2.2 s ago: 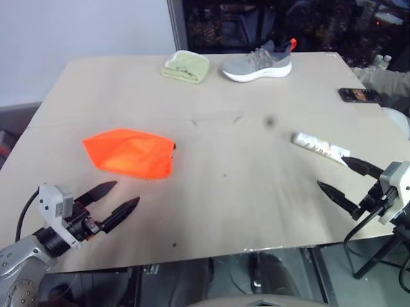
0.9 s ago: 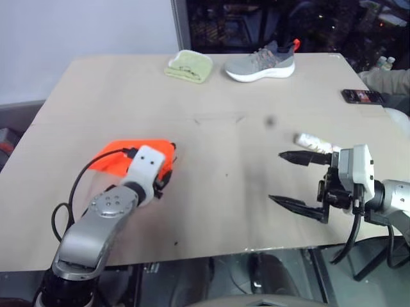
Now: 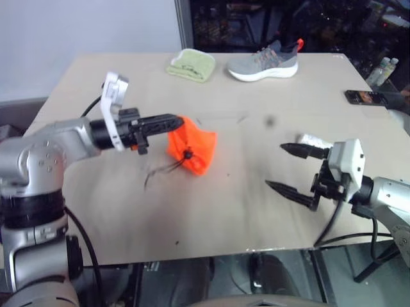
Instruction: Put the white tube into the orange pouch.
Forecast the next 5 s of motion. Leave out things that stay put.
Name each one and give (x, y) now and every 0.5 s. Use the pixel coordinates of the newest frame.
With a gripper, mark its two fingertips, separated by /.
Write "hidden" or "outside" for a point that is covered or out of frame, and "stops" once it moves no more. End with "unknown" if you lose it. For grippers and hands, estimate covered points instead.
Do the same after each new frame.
orange drawstring pouch: (193, 146) (208, 150) (210, 151) (209, 147) (207, 146) (203, 147) (203, 149) (205, 150) (210, 151) stops
white tube: (326, 149) (323, 148) (322, 147) (288, 148) (244, 154) (251, 159) (250, 159) (252, 162) (253, 164) (252, 160) (249, 156)
left gripper: (182, 119)/(184, 122) (202, 122)/(203, 125) (210, 121)/(211, 123) (213, 117)/(214, 119) (219, 124)/(220, 126) (227, 137)/(228, 139) (229, 132)/(230, 134) (234, 140)/(234, 143) (227, 142)/(228, 143) (226, 140)/(227, 141) (227, 138)/(227, 140)
right gripper: (265, 181)/(280, 145) (295, 161)/(311, 140) (316, 154)/(326, 141) (288, 155)/(295, 145) (246, 161)/(253, 151) (247, 162)/(254, 153) (247, 163)/(251, 153) (238, 164)/(242, 154) (250, 177)/(258, 156) (257, 172)/(265, 148) (255, 166)/(263, 141)

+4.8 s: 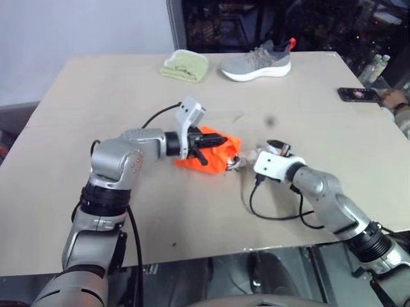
white tube: (252, 156) (245, 155) (250, 152) (254, 154) (256, 153) (251, 149) (250, 148) (244, 148) stops
left gripper: (227, 138)/(227, 140) (226, 138)/(227, 139) (222, 136)/(222, 138) (218, 133)/(219, 135) (220, 128)/(221, 130) (225, 125)/(226, 127) (232, 129)/(232, 130) (239, 133)/(240, 135) (248, 130)/(248, 132) (243, 129)/(244, 131) (232, 130)/(232, 132)
right gripper: (261, 167)/(267, 141) (247, 165)/(256, 141) (247, 160)/(254, 149) (254, 161)/(259, 149) (259, 158)/(263, 148) (257, 153)/(262, 146) (251, 153)/(256, 145) (241, 153)/(246, 144) (238, 149)/(243, 141) (245, 150)/(251, 138) (258, 153)/(265, 135)

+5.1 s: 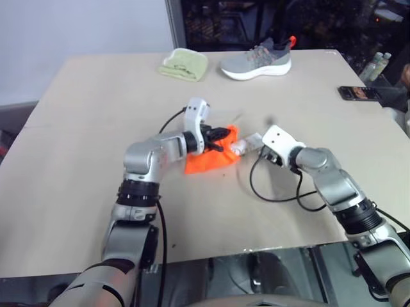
orange drawstring pouch: (213, 151) (214, 153) (214, 152) (215, 153) (213, 153) (212, 153) (214, 147) (227, 115) (240, 100) (226, 110) (229, 103)
white tube: (241, 147) (243, 146) (242, 147) (239, 147) (238, 147) (236, 147) (235, 141) (238, 111) (249, 87) (239, 100) (242, 98)
left gripper: (229, 130)/(230, 132) (230, 135)/(230, 137) (229, 136)/(230, 138) (233, 136)/(233, 138) (232, 135)/(232, 137) (231, 135)/(231, 137) (232, 127)/(233, 129) (241, 87)/(243, 88) (249, 63)/(250, 65) (235, 60)/(236, 62) (235, 62)/(235, 64)
right gripper: (260, 153)/(268, 135) (271, 140)/(274, 133) (269, 138)/(270, 135) (261, 136)/(262, 134) (258, 136)/(259, 134) (255, 136)/(257, 134) (251, 132)/(252, 130) (238, 113)/(239, 111) (241, 90)/(245, 87) (243, 103)/(254, 95) (243, 118)/(253, 109)

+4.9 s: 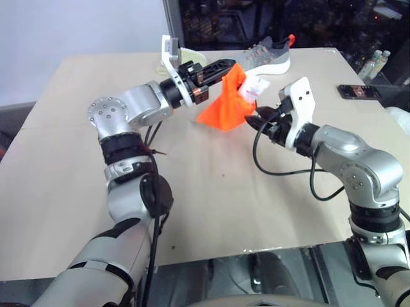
orange drawstring pouch: (229, 102) (227, 108) (224, 113) (228, 114) (244, 96) (258, 83) (251, 109) (251, 131) (250, 141) (249, 145) (252, 144)
white tube: (243, 97) (238, 104) (234, 111) (234, 111) (244, 89) (253, 73) (248, 106) (247, 130) (247, 140) (245, 144) (246, 144)
left gripper: (234, 61)/(235, 63) (235, 66)/(236, 68) (235, 72)/(236, 74) (236, 73)/(237, 75) (240, 63)/(242, 65) (240, 49)/(241, 52) (235, 90)/(236, 92) (233, 115)/(233, 117) (233, 117)/(234, 119) (234, 118)/(235, 120) (234, 120)/(235, 122)
right gripper: (245, 118)/(255, 108) (236, 120)/(247, 112) (228, 123)/(238, 116) (230, 118)/(237, 112) (254, 80)/(259, 76) (271, 53)/(273, 51) (264, 106)/(266, 104) (256, 142)/(262, 133) (263, 152)/(273, 136) (267, 146)/(271, 140) (275, 130)/(277, 129)

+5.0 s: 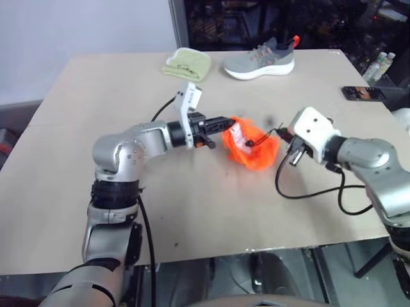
orange drawstring pouch: (252, 144) (250, 146) (252, 141) (252, 136) (250, 131) (250, 143) (243, 134) (236, 125) (229, 136) (231, 145) (227, 146)
white tube: (246, 144) (247, 145) (250, 141) (249, 137) (249, 132) (247, 143) (240, 134) (233, 126) (226, 135) (227, 141) (224, 141)
left gripper: (234, 120)/(235, 122) (238, 122)/(239, 123) (251, 110)/(254, 114) (266, 96)/(271, 102) (277, 84)/(282, 89) (268, 112)/(269, 114) (264, 94)/(265, 97) (259, 77)/(261, 79) (255, 95)/(257, 98) (252, 102)/(254, 105) (247, 102)/(249, 106)
right gripper: (275, 130)/(277, 129) (281, 115)/(283, 113) (281, 73)/(283, 70) (278, 49)/(280, 46) (275, 29)/(277, 27) (275, 29)/(278, 26) (270, 69)/(277, 63) (265, 109)/(277, 99) (253, 105)/(265, 90) (245, 116)/(256, 101) (242, 118)/(254, 106)

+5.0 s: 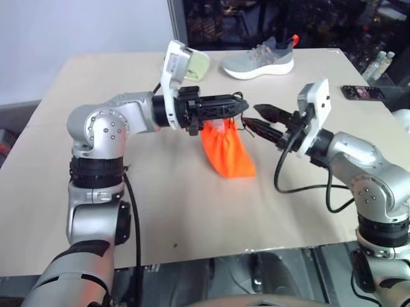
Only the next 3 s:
orange drawstring pouch: (227, 146) (227, 148) (229, 149) (231, 146) (234, 104) (239, 127) (240, 130)
left gripper: (247, 102)/(249, 106) (246, 104)/(248, 107) (239, 117)/(241, 122) (231, 122)/(234, 128) (241, 91)/(244, 97) (219, 148)/(228, 160) (188, 147)/(203, 168)
right gripper: (242, 118)/(254, 106) (237, 110)/(241, 106) (269, 63)/(273, 59) (299, 29)/(301, 26) (322, 52)/(325, 51) (318, 153)/(330, 144) (324, 187)/(351, 167)

